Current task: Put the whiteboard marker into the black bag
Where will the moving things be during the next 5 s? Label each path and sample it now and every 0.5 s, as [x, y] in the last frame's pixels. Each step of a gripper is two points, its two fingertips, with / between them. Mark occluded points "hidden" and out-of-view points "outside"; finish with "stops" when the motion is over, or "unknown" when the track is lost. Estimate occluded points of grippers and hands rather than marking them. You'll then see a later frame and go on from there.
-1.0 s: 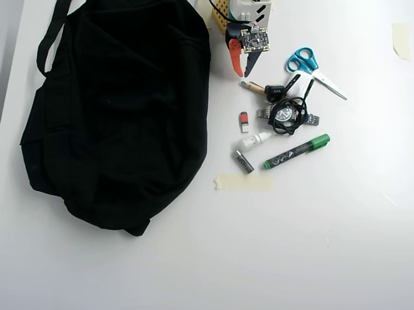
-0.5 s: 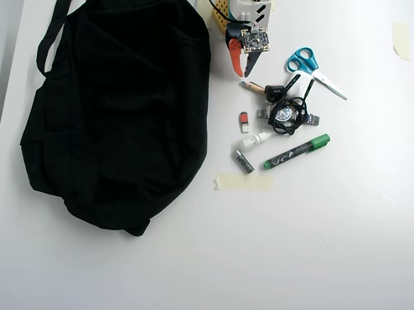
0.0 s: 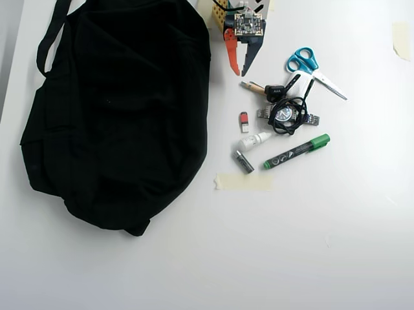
coiled black cable: [289, 114] [289, 114] [289, 114] [289, 114] [289, 114] [289, 114] [289, 114] [289, 116] [290, 119] [289, 121] [288, 123]
gripper: [241, 77]/[241, 77] [247, 56]/[247, 56] [276, 71]/[276, 72] [290, 99]/[290, 99] [293, 122]/[293, 122] [295, 134]/[295, 134] [309, 148]/[309, 148] [311, 146]/[297, 141] [305, 151]/[286, 142] [299, 155]/[281, 146] [299, 158]/[279, 148]

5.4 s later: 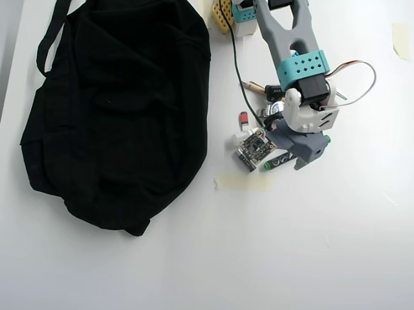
green-capped whiteboard marker: [298, 152] [298, 153] [298, 153] [298, 153] [307, 162] [268, 168] [212, 145] [155, 121] [122, 107] stops
gripper: [296, 169]/[276, 160] [304, 165]/[284, 157] [303, 170]/[284, 161] [304, 171]/[286, 163] [306, 170]/[301, 168] [269, 176]/[264, 173] [148, 131]/[147, 127] [117, 91]/[110, 76] [247, 56]/[247, 56] [251, 76]/[251, 76] [253, 75]/[253, 75]

